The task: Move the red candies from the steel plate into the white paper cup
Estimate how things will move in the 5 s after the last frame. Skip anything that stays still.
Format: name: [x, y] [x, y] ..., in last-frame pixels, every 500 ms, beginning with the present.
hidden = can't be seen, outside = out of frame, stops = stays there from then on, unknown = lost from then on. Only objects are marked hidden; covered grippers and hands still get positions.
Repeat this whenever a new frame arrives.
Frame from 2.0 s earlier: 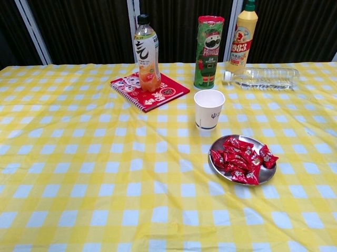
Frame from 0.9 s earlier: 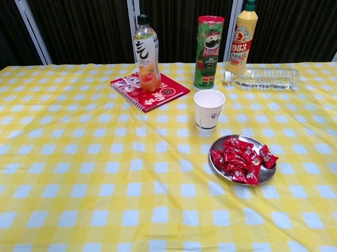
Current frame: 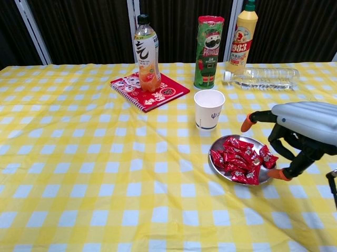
red candy: [268, 156] [268, 156] [268, 156] [271, 156] [272, 149] [273, 143] stops
red candy: [253, 175] [253, 175] [253, 175] [254, 174] [267, 165] [268, 161] stops
red candy: [239, 176] [239, 176] [239, 176] [240, 177] [250, 176] stops
red candy: [234, 151] [234, 151] [234, 151] [234, 151] [242, 153] [240, 155] stops
red candy: [245, 156] [245, 156] [245, 156] [245, 157] [248, 162] [252, 154] [251, 119] [235, 102] [217, 95] [212, 94] hidden
robot's right hand: [279, 163] [258, 165] [253, 163] [253, 167] [246, 159] [244, 145] [249, 108] [227, 89] [208, 80] [205, 89] [205, 85]

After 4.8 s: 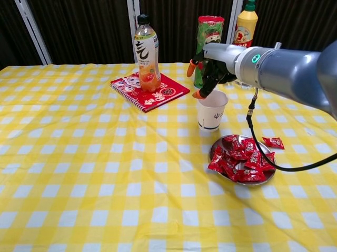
steel plate: [243, 160] [243, 160] [243, 160] [243, 160] [245, 157] [246, 154] [247, 157] [252, 164] stops
red candy: [217, 160] [217, 160] [217, 160] [217, 159] [218, 158] [221, 156] [222, 158] [220, 172] [216, 175] stops
red candy: [229, 169] [229, 169] [229, 169] [229, 169] [231, 166] [233, 163] [234, 166] [239, 177] stops
red candy: [267, 162] [267, 162] [267, 162] [268, 161] [269, 160] [271, 159] [272, 160] [276, 169] stops
red candy: [251, 175] [251, 175] [251, 175] [251, 175] [253, 172] [255, 170] [257, 169] [264, 165] stops
red candy: [249, 146] [249, 146] [249, 146] [249, 146] [251, 143] [253, 141] [254, 143] [260, 150] stops
red candy: [233, 142] [233, 142] [233, 142] [234, 142] [236, 140] [237, 138] [239, 140] [243, 146] stops
red candy: [254, 160] [254, 160] [254, 160] [254, 160] [256, 158] [257, 155] [255, 157] [249, 164] [246, 162] stops
red candy: [228, 159] [228, 159] [228, 159] [228, 159] [229, 155] [230, 152] [230, 153] [227, 154] [230, 151] stops
red candy: [231, 162] [231, 162] [231, 162] [231, 162] [233, 160] [236, 157] [236, 159] [233, 162] [235, 143] [233, 105] [218, 87]
red candy: [240, 155] [240, 155] [240, 155] [240, 154] [241, 152] [243, 150] [244, 151] [245, 160] [246, 147] [244, 111] [230, 93]
robot's right hand: [203, 87] [234, 111] [253, 159] [244, 172] [248, 170] [248, 160] [254, 158] [249, 158] [248, 139] [251, 101] [231, 84]

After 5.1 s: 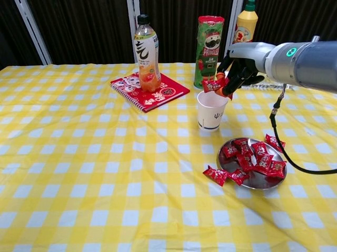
red candy: [260, 150] [260, 150] [260, 150] [260, 150] [260, 150] [260, 150] [260, 150] [260, 150] [260, 151] [266, 155] [270, 156]
red candy: [215, 85] [206, 89] [208, 89] [210, 91] hidden hidden hidden hidden hidden hidden hidden
red candy: [226, 91] [217, 96] [220, 96] [223, 97] hidden hidden hidden hidden hidden hidden hidden
robot's right hand: [227, 84] [218, 88] [219, 88] [223, 90] [219, 97] [215, 91] [226, 82] [276, 126] [282, 161] [283, 171] [286, 168]

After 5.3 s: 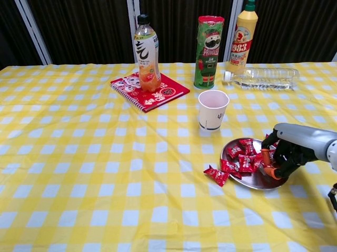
red candy: [274, 167] [263, 134] [242, 100] [218, 99] [217, 107] stops
red candy: [256, 161] [255, 160] [255, 160] [255, 160] [255, 160] [255, 160] [255, 160] [254, 160] [253, 159] [247, 121] [234, 95]
red candy: [246, 163] [245, 164] [245, 164] [245, 164] [245, 164] [245, 164] [245, 164] [244, 165] [242, 163] [236, 125] [223, 99]
robot's right hand: [280, 162] [272, 128] [245, 87] [222, 88] [217, 92] [257, 126] [272, 155] [263, 165] [260, 160] [260, 118] [238, 87]

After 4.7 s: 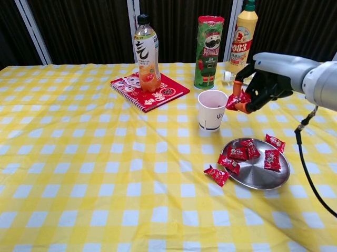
red candy: [229, 164] [229, 164] [229, 164] [229, 164] [229, 164] [229, 164] [229, 164] [229, 163] [230, 160] [230, 159] [231, 154]
red candy: [244, 98] [224, 92] [217, 92] [216, 89] [213, 100] stops
red candy: [250, 148] [250, 148] [250, 148] [250, 148] [250, 148] [250, 148] [251, 149] [260, 149] [263, 148] [259, 149] [259, 152]
red candy: [233, 102] [215, 96] [207, 101] [211, 102] [212, 104] hidden hidden hidden hidden hidden hidden
robot's right hand: [251, 97] [230, 89] [222, 98] [224, 89] [224, 92] [258, 144] [270, 158] [277, 158] [283, 156] [285, 159] [288, 166]

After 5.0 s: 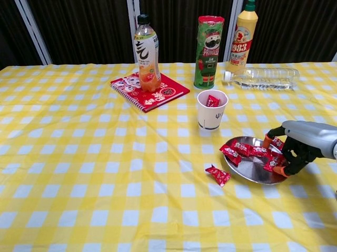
red candy: [274, 162] [275, 167] [269, 140] [253, 103] [222, 88] [209, 102] stops
red candy: [259, 152] [260, 161] [253, 158] [249, 157] [249, 157] [249, 157] [249, 157] [249, 157] [249, 157] [256, 160] [253, 154]
red candy: [241, 148] [246, 152] [242, 151] [240, 150] [240, 150] [240, 150] [240, 150] [240, 150] [241, 151] [250, 162] [244, 162]
robot's right hand: [288, 166] [286, 166] [279, 146] [263, 99] [230, 85] [219, 94] [233, 98] [270, 144] [262, 158] [264, 163] [262, 146]

